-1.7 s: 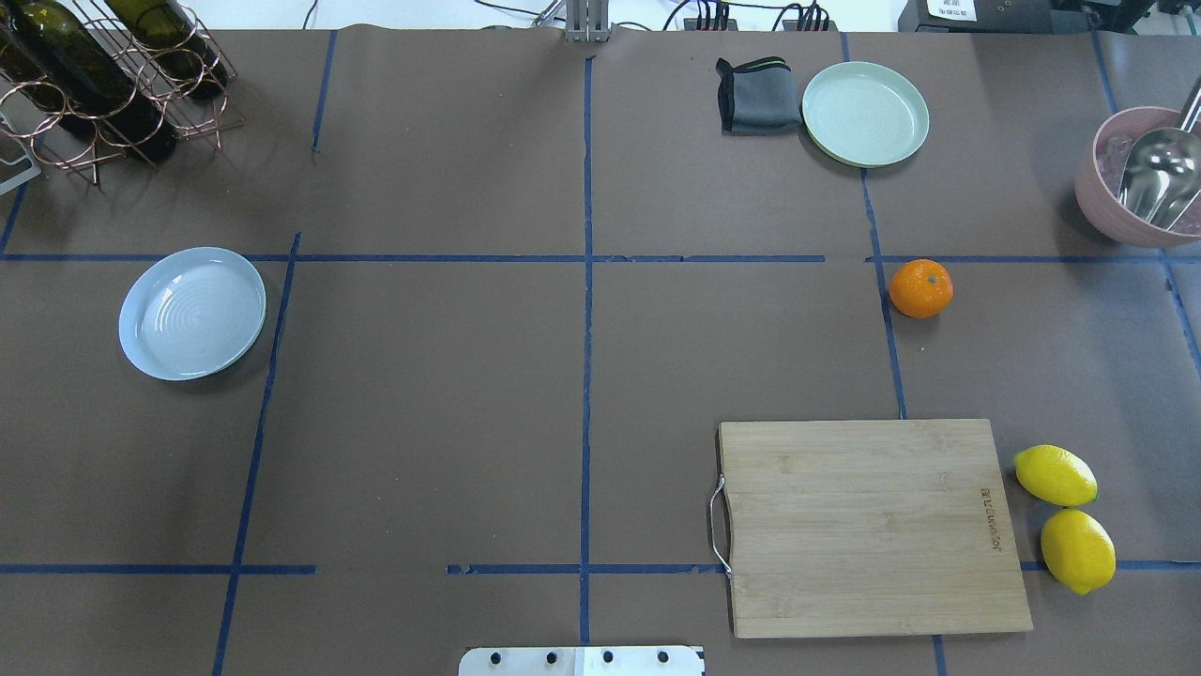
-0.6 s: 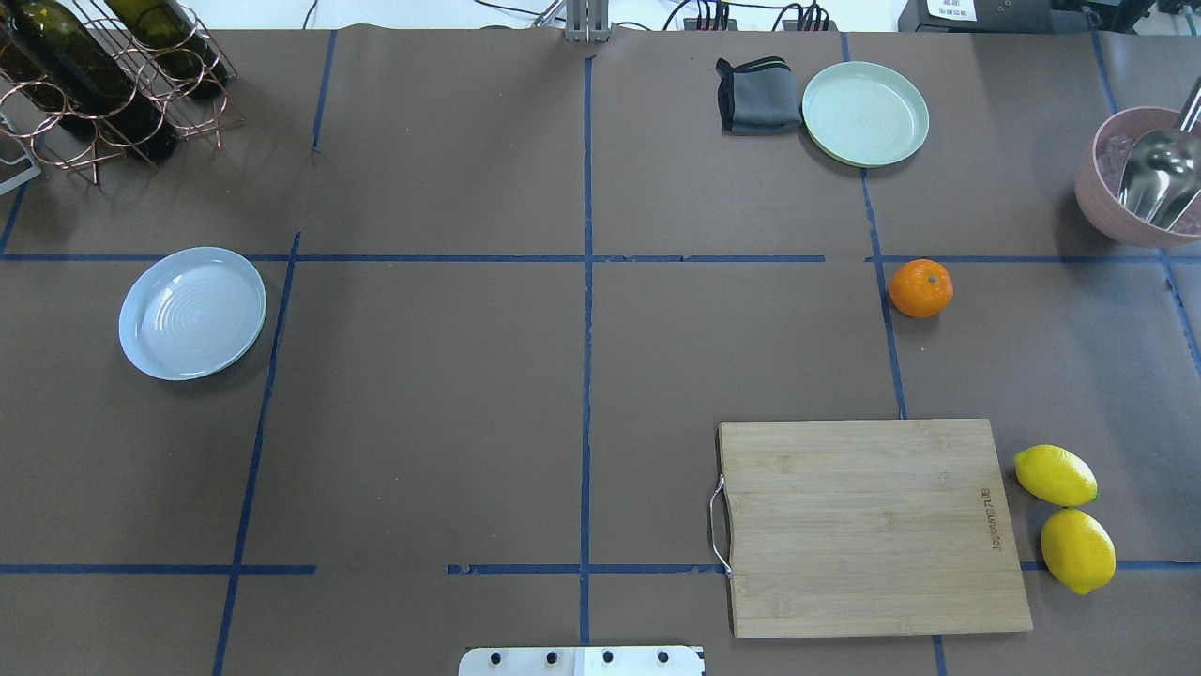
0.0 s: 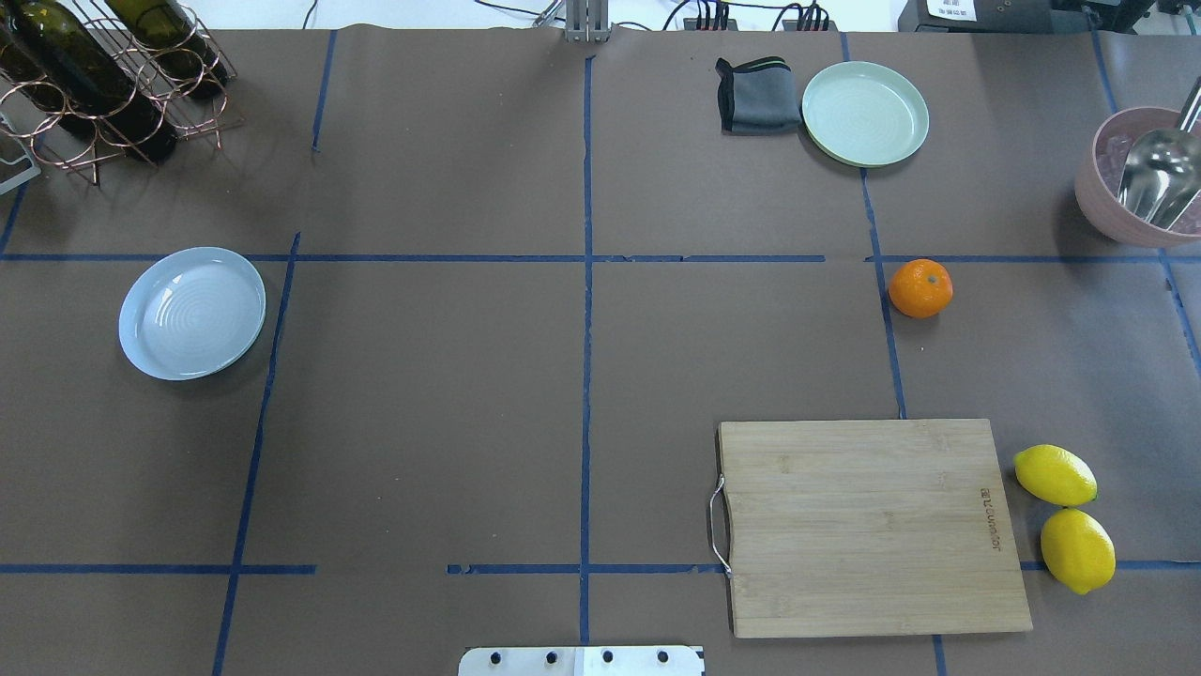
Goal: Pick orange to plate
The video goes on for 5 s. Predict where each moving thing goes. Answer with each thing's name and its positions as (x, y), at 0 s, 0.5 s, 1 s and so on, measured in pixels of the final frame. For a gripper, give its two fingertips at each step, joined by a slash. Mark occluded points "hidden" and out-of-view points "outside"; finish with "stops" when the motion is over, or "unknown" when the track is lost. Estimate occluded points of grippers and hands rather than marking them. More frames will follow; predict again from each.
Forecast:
light blue plate: (191, 314) (191, 314) (191, 314) (191, 314) (191, 314) (193, 314) (198, 315) (190, 281) (231, 215) (357, 209) (532, 274)
robot's left gripper: outside outside/(62, 264) (61, 300)/(122, 299) (84, 313)/(144, 313) (98, 314)/(154, 313) (116, 314)/(148, 314) (136, 312)/(137, 312) (105, 281)/(107, 281) (167, 211)/(169, 211) (362, 252)/(364, 251) (488, 306)/(490, 306)
robot's right gripper: outside outside outside outside outside outside outside outside outside (1111, 178)/(1181, 187) (1009, 196)/(1078, 208)

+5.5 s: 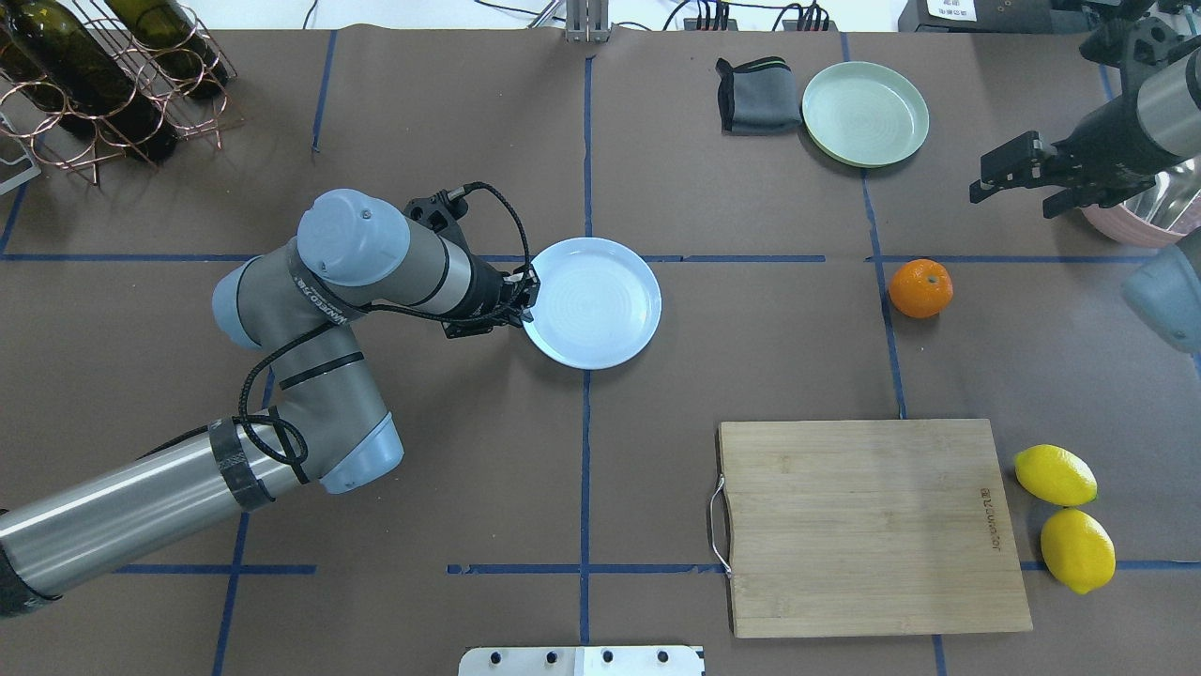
orange: (919, 287) (919, 287) (919, 287) (919, 287) (919, 287) (919, 287) (919, 287) (919, 287) (907, 265) (803, 257) (683, 259)
robot's left gripper: (522, 317)/(525, 316) (465, 301)/(514, 275) (395, 252)/(461, 229) (375, 245)/(443, 224) (372, 246)/(439, 224) (370, 248)/(437, 226) (370, 248)/(437, 227) (370, 248)/(437, 227) (343, 235)/(412, 221) (235, 205)/(307, 208) (162, 201)/(237, 206)
robot's right gripper: (974, 197)/(1042, 210) (943, 222)/(1012, 232) (909, 259)/(978, 263) (901, 285)/(969, 284) (899, 288)/(966, 284) (888, 279)/(954, 275) (890, 284)/(956, 279) (888, 288)/(951, 283) (879, 264)/(933, 260) (789, 233)/(844, 238) (648, 252)/(703, 259)

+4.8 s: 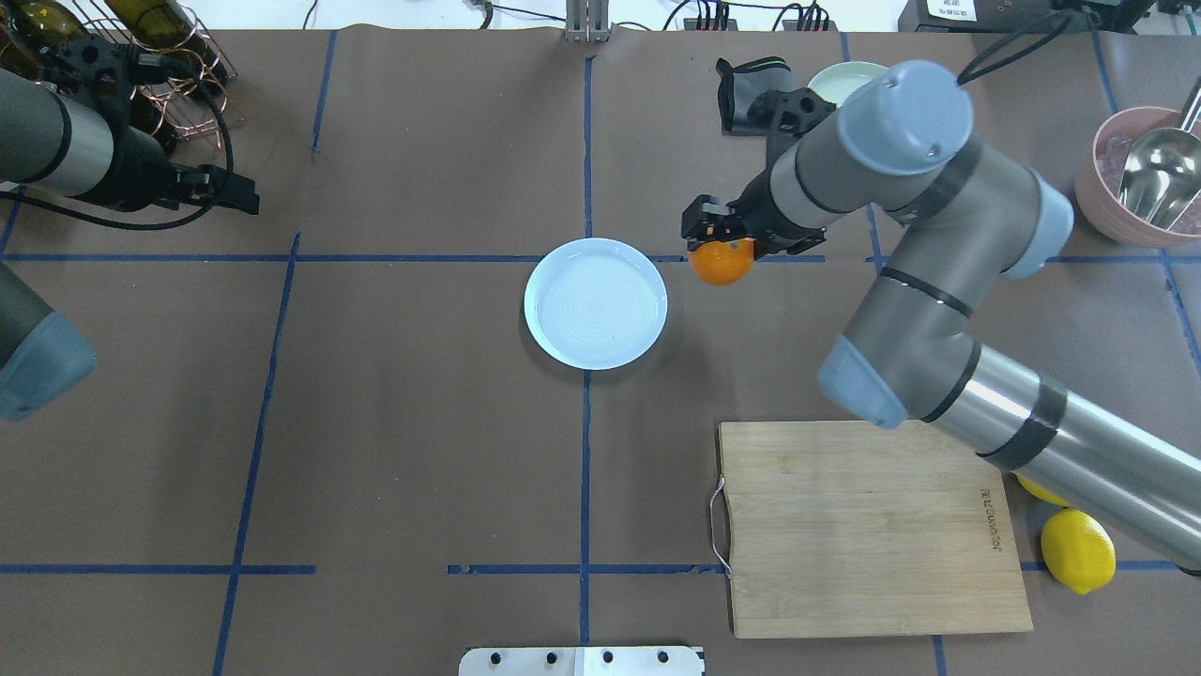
orange: (721, 255) (625, 266) (591, 285) (583, 289) stops
robot's left gripper: (178, 199)/(252, 205) (123, 207)/(200, 211) (30, 180)/(110, 192) outside/(55, 180) outside outside outside outside stops
robot's right gripper: (691, 245)/(746, 253) (598, 255)/(653, 260) (566, 277)/(620, 280) (554, 289)/(619, 291) (584, 252)/(656, 251) (783, 187)/(863, 177) (988, 161)/(1064, 144) (1185, 185)/outside outside outside outside

